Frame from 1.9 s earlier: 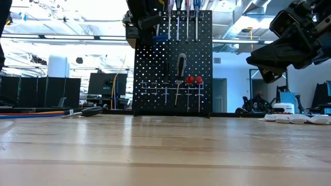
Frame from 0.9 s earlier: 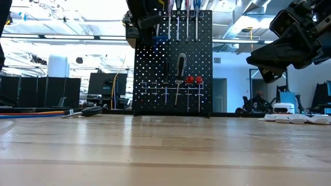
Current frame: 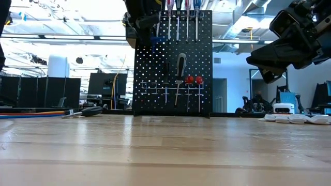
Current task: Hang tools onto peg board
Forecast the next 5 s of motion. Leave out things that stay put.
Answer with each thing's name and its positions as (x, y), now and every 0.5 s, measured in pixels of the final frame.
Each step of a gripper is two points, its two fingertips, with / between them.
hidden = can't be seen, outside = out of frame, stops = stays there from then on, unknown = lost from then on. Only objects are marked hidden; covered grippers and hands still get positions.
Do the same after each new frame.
blue T-handle hex key: (155, 42) (157, 44) (158, 45) (158, 46) (158, 47) (158, 47) (158, 49) (157, 51) (157, 51) (157, 52) (167, 65)
robot's left gripper: (146, 45)/(146, 45) (149, 48)/(149, 48) (148, 50)/(148, 50) (148, 51)/(148, 51) (148, 52)/(148, 52) (148, 52)/(149, 52) (147, 51)/(149, 52) (148, 48)/(150, 49) (149, 44)/(151, 45) (151, 44)/(151, 44) (153, 37)/(152, 39)
robot's right gripper: (251, 56)/(247, 61) (251, 56)/(247, 61) (251, 56)/(247, 61) (251, 56)/(247, 61) (251, 56)/(247, 61) (251, 56)/(247, 61) (251, 56)/(247, 61) (251, 56)/(247, 61) (251, 56)/(247, 61) (251, 56)/(247, 61) (244, 26)/(239, 30)

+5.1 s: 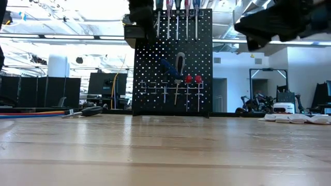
blue T-handle hex key: (170, 70) (170, 70) (170, 70) (169, 68) (169, 67) (168, 68) (168, 68) (168, 67) (168, 62) (170, 50) (170, 42)
robot's left gripper: (151, 33)/(151, 36) outside/(128, 0) (92, 29)/(92, 30) (82, 47)/(82, 49) (84, 47)/(84, 48) stops
robot's right gripper: (239, 23)/(233, 28) (188, 44)/(187, 44) (173, 69)/(176, 63) (177, 76)/(178, 75) (173, 62)/(173, 62) (172, 43)/(172, 43) (173, 49)/(173, 48) (174, 68)/(170, 60) (172, 68)/(172, 67) (174, 47)/(174, 46) (176, 46)/(176, 46)

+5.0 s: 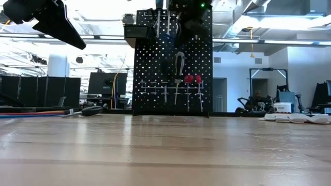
blue T-handle hex key: (170, 42) (169, 27) (154, 41) (150, 32) (149, 28) (147, 34) (138, 20) (128, 6) (133, 6) (148, 13) (156, 24)
robot's left gripper: (86, 47)/(86, 48) (101, 47)/(103, 51) (121, 51)/(121, 54) (120, 53)/(121, 54) (125, 54)/(125, 54) (121, 60)/(121, 60) (108, 40)/(108, 40) (110, 25)/(110, 25) (110, 25)/(110, 25) (105, 54)/(107, 53) (103, 61)/(106, 60)
robot's right gripper: (176, 46)/(176, 46) (178, 35)/(178, 35) (169, 41)/(168, 42) (171, 32)/(171, 32) (169, 28)/(169, 28) (172, 29)/(170, 32) (164, 25)/(164, 30) outside/(144, 2) outside outside (162, 33)/(162, 33)

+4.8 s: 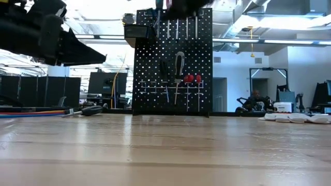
blue T-handle hex key: (157, 18) (154, 30) (156, 35) (157, 39) (157, 45) (156, 56) (155, 74) stops
black-handled screwdriver: (86, 112) (86, 112) (86, 112) (86, 112) (86, 112) (86, 112) (86, 112) (86, 112) (86, 112) (90, 106) (105, 73)
robot's left gripper: (103, 61)/(106, 59) (103, 61)/(106, 60) (104, 61)/(106, 60) (104, 61)/(106, 60) (104, 61)/(106, 59) (104, 61)/(106, 59) (104, 61)/(106, 59) (101, 76)/(104, 74) (89, 95)/(97, 95) (92, 111)/(101, 112) (114, 102)/(118, 102)
robot's right gripper: (162, 19)/(162, 19) (162, 32)/(162, 32) (164, 38)/(165, 38) (162, 38)/(163, 38) (162, 46)/(162, 46) (160, 55)/(162, 55) (163, 39)/(169, 40) (180, 45)/(181, 46) (194, 38)/(193, 39) (194, 38)/(193, 39) (193, 45)/(192, 46)

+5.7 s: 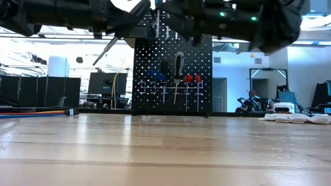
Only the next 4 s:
black-handled screwdriver: (126, 28) (128, 32) (132, 36) (144, 42) (150, 47) (149, 54) (148, 58) (148, 56) (148, 53)
robot's left gripper: (136, 23)/(138, 21) (136, 21)/(138, 18) (127, 44)/(134, 43) (109, 64)/(118, 65) stops
robot's right gripper: (158, 7)/(163, 21) outside/(139, 10) (141, 11)/(145, 15) (147, 24)/(153, 23) (151, 30)/(156, 31) (151, 39)/(156, 40) (144, 46)/(150, 47) (142, 49)/(148, 49) (144, 42)/(149, 43)

